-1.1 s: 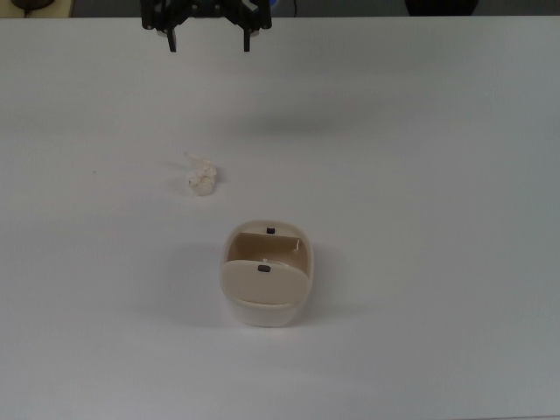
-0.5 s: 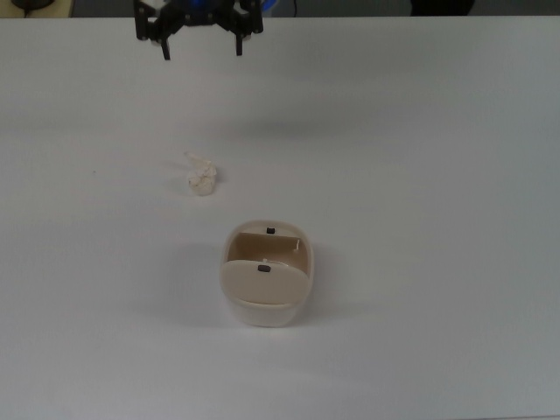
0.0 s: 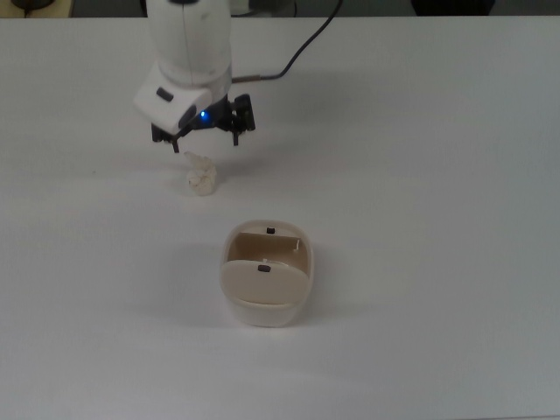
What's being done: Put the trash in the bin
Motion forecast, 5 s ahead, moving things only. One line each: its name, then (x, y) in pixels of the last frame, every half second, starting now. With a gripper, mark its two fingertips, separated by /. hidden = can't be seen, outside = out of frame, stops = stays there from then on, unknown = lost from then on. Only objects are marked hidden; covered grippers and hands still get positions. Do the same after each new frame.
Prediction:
crumpled white paper: (201, 175) (201, 175) (200, 175) (195, 172) (211, 183) (248, 219) hidden hidden hidden hidden hidden
gripper: (180, 149)/(234, 143) (170, 177)/(220, 171) (180, 184)/(216, 180) (184, 187)/(205, 185) (195, 179)/(223, 176) (238, 246)/(279, 240) (222, 224)/(284, 219) (173, 116)/(237, 117) (146, 23)/(213, 27) (144, 16)/(211, 20) (144, 17)/(211, 20)

